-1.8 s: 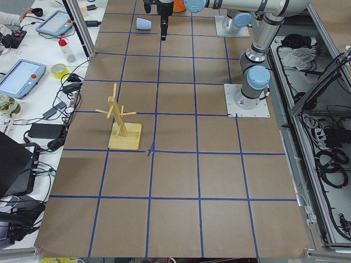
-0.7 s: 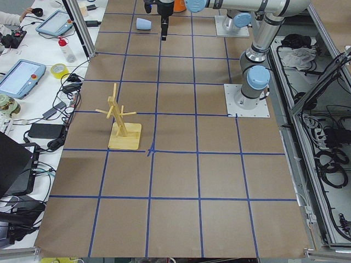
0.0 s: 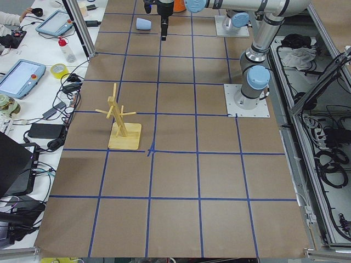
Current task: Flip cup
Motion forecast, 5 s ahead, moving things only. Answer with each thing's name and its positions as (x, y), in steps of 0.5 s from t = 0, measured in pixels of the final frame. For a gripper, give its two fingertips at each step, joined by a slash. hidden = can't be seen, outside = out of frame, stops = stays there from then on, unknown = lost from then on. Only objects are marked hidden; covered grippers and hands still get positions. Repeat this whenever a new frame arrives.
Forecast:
light blue cup: (144, 24) (144, 24) (144, 24) (143, 25) (143, 26) (144, 33) (148, 49) (151, 54) (154, 59) stops
robot's right gripper: outside (145, 13)/(147, 7) (142, 24)/(144, 18) (142, 30)/(144, 24) (141, 28)/(142, 23) (144, 39)/(141, 33) (153, 53)/(144, 48) (159, 58)/(148, 57) (160, 60)/(148, 59) (162, 47)/(149, 46) (170, 12)/(156, 10)

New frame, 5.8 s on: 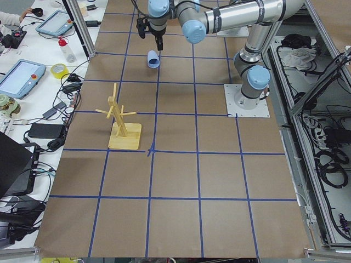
light blue cup: (153, 59) (153, 59) hidden hidden hidden hidden hidden hidden hidden (132, 70) (131, 75)
robot's left gripper: (159, 49)/(156, 33) (156, 58)/(152, 42) (156, 60)/(152, 46) (155, 63)/(152, 50) (153, 63)/(151, 50) (152, 61)/(149, 50) (151, 58)/(149, 54) (144, 47)/(144, 46) (136, 46)/(136, 45) (132, 62)/(132, 62) (130, 75)/(130, 74)

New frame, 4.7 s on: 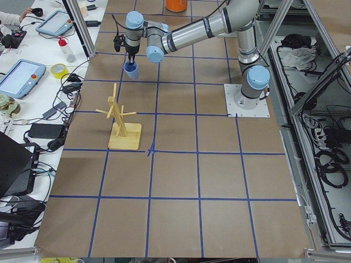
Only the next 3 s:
light blue cup: (132, 70) (131, 78) (131, 86) stops
robot's left gripper: (131, 67)/(131, 66) (129, 77)/(129, 76) (131, 82)/(132, 82) (131, 81)/(132, 79) (132, 74)/(136, 65) (148, 49)/(152, 39) (161, 37)/(164, 27)

